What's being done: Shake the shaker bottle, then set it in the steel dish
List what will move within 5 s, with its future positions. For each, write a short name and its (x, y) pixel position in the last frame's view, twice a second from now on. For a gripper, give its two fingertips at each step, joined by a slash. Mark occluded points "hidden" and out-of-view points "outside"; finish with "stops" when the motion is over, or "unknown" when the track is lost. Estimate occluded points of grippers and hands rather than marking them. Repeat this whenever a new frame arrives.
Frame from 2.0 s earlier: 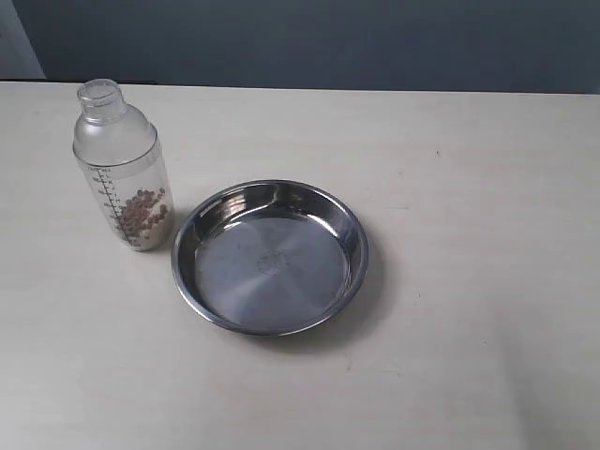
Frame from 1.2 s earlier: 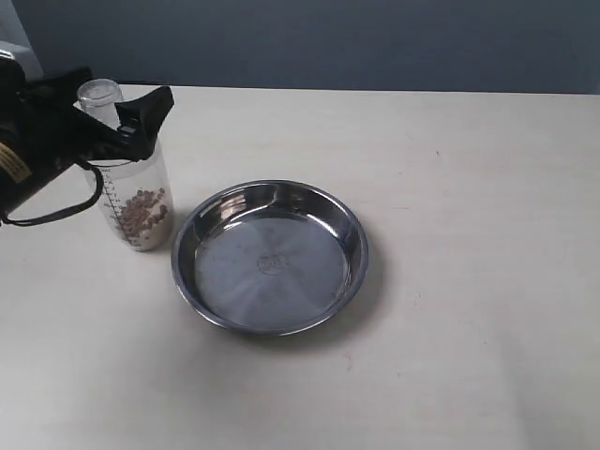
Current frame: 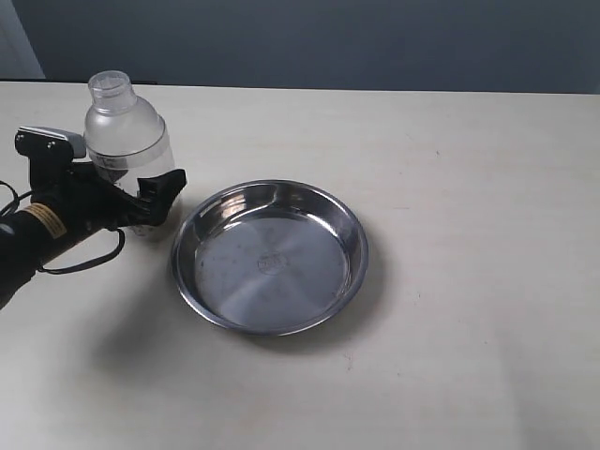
clear plastic shaker bottle: (129, 157) (124, 143) (152, 138) (181, 133) (210, 131) (227, 132) (214, 119) (270, 132) (267, 105) (275, 67) (276, 74)
black robot gripper: (184, 173)/(128, 148) (174, 150)/(112, 127) (205, 153)/(143, 125) (235, 157)/(173, 123) (265, 162)/(202, 124) (282, 164)/(218, 127) (271, 146)/(205, 113) (322, 170)/(257, 127) (321, 134)/(255, 96) (338, 81)/(256, 48) (340, 85)/(259, 55)

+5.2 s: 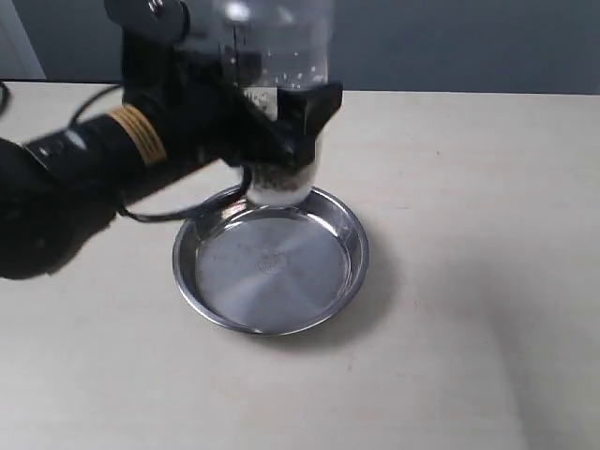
clear plastic shaker bottle: (277, 77) (269, 147) (271, 70) (276, 78) (281, 108) (278, 111) (273, 108) (277, 167) (217, 149) (217, 144) (235, 145)
black robot gripper: (341, 87)/(261, 58) (324, 176)/(258, 139) (340, 74)/(257, 47) (340, 91)/(262, 61) (337, 137)/(269, 102) (334, 142)/(267, 107) (331, 136)/(262, 103) (329, 193)/(268, 156) (267, 167)/(207, 138) (267, 164)/(209, 133) (286, 172)/(230, 136)

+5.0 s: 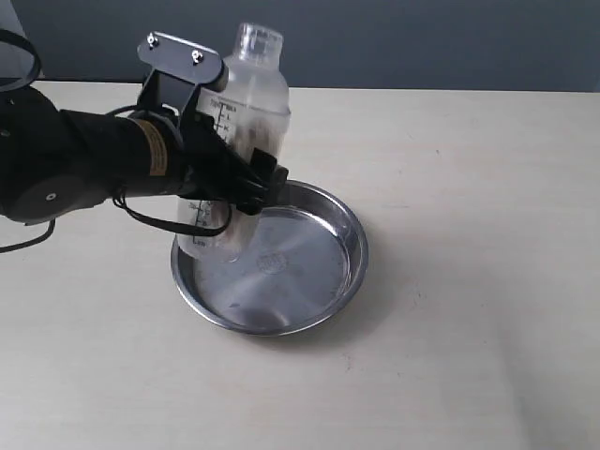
clear plastic shaker bottle: (235, 145) (277, 33) (266, 113) (266, 89) (271, 22) (266, 115) (263, 138) (263, 120) (260, 115) (253, 143) (257, 112)
black robot gripper: (286, 172)/(230, 136) (348, 42)/(264, 17) (324, 137)/(253, 105) (324, 112)/(251, 83) (339, 28)/(259, 18) (322, 135)/(257, 109) (316, 167)/(253, 133) (318, 152)/(251, 117) (317, 151)/(252, 116) (303, 174)/(244, 137) (311, 134)/(245, 102)

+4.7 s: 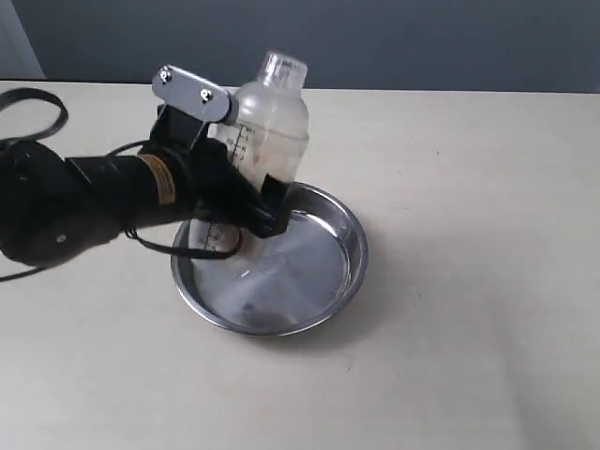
clear plastic shaker bottle: (250, 164) (262, 78) (273, 26) (278, 45) (273, 37) (265, 18) (261, 11) (268, 54) (274, 97) (277, 141) (272, 192)
black robot gripper: (296, 190)/(242, 153) (321, 96)/(247, 68) (342, 23)/(260, 10) (345, 46)/(262, 25) (342, 38)/(257, 21) (339, 17)/(251, 10) (336, 11)/(247, 8) (337, 63)/(254, 48) (338, 116)/(261, 88) (336, 164)/(267, 127) (322, 204)/(262, 172)

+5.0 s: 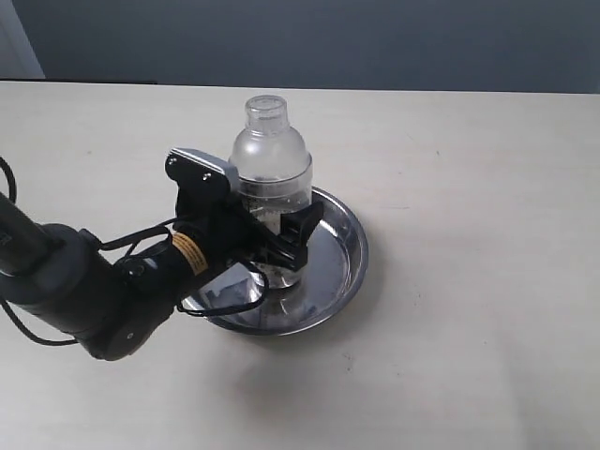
clear plastic shaker bottle: (272, 192) (289, 203) (278, 202) (280, 206) stops
black robot gripper: (322, 204)/(262, 172) (338, 223)/(278, 184) (329, 213)/(264, 172) (334, 191)/(261, 145) (335, 157)/(265, 104) outside outside outside outside outside outside

